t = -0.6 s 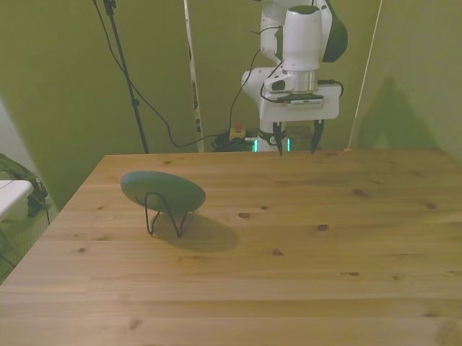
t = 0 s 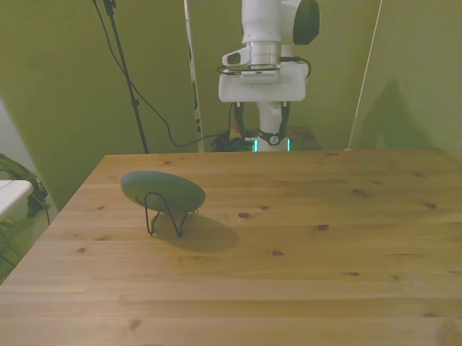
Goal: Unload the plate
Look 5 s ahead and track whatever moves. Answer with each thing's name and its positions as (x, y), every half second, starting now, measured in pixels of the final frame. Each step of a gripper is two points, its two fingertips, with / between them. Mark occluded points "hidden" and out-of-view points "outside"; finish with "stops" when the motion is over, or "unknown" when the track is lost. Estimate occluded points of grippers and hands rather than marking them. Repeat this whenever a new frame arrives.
green plate: (163, 192) (163, 192) (163, 192) (163, 192) (163, 192) (163, 192) (160, 193) (156, 194) (152, 195) (143, 189) (158, 171)
gripper: (243, 139)/(275, 139) (172, 129)/(203, 137) (168, 135)/(199, 143) (149, 148)/(178, 157) (151, 164)/(178, 174) (150, 175)/(176, 184) (157, 179)/(184, 188) (161, 180)/(179, 186) (167, 182)/(173, 184) (169, 180)/(169, 180) (185, 147)/(185, 147)

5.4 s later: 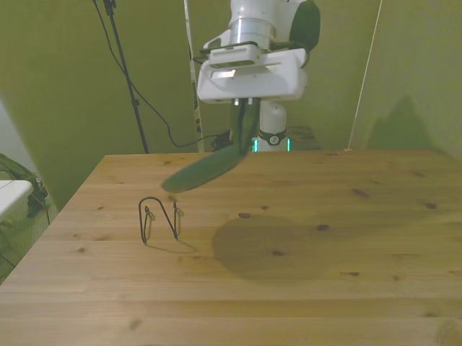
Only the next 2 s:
green plate: (205, 168) (224, 194) (243, 220) (246, 226) (244, 226)
gripper: (238, 149)/(238, 149) (283, 201)/(283, 201) (285, 228)/(285, 228) (282, 229)/(282, 229) (276, 224)/(285, 227)

